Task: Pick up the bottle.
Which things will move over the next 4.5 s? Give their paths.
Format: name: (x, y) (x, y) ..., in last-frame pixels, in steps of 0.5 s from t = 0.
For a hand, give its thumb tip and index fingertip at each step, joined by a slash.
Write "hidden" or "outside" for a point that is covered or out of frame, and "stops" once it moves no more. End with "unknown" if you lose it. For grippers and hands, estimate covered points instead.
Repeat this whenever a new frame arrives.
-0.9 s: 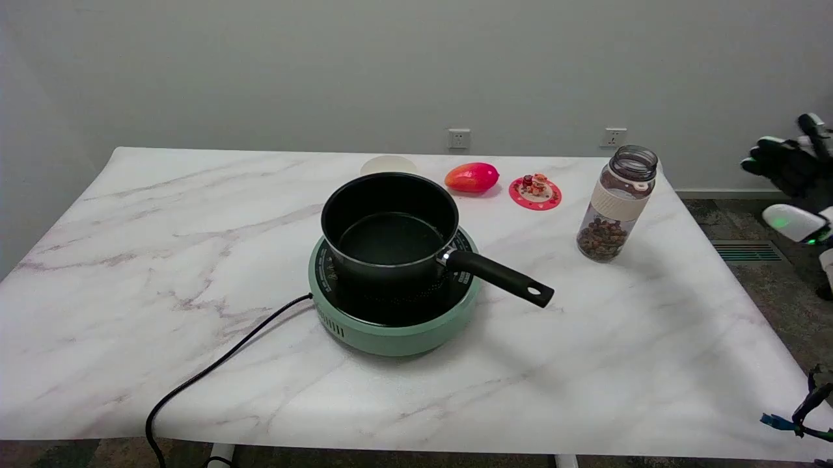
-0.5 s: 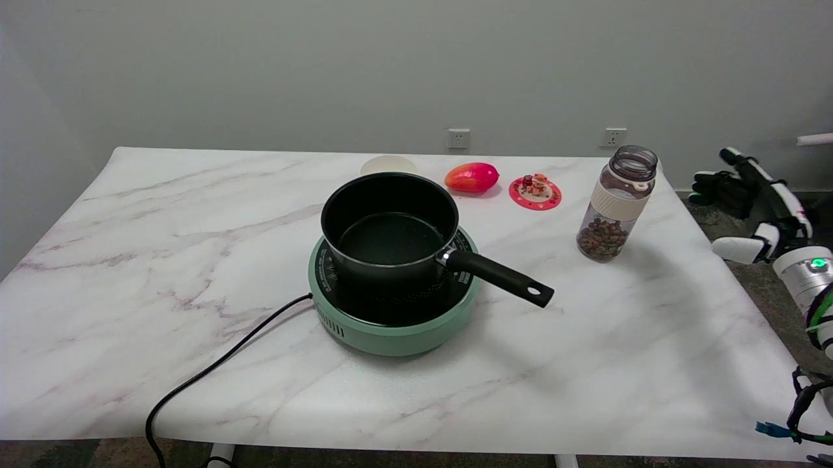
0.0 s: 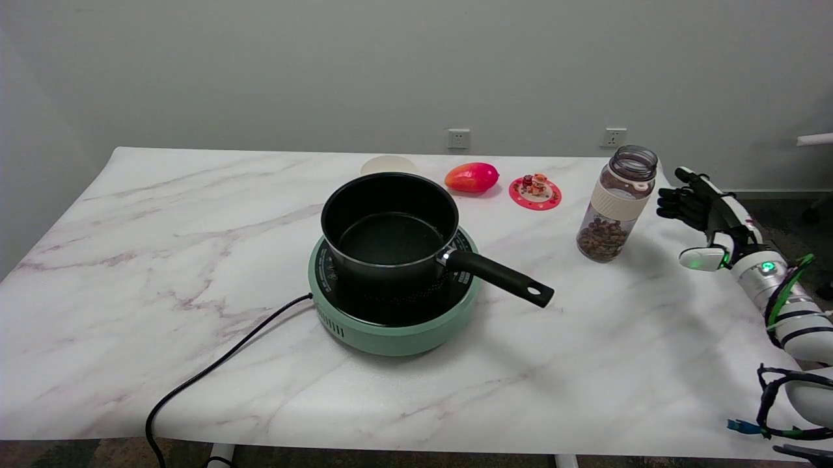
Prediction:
clear bottle with beige sleeve: (617, 204) (617, 204) (617, 204) (616, 204) (614, 203) (614, 203) (621, 203) (630, 195) (633, 160) (614, 124)
right robot hand: (682, 259)/(660, 192) (656, 248)/(639, 178) (637, 237)/(624, 170) (620, 234)/(611, 167) (594, 233)/(596, 172) (581, 225)/(592, 171) (582, 223)/(597, 180) (590, 216)/(605, 175) (591, 185)/(605, 139) (573, 161)/(581, 108)

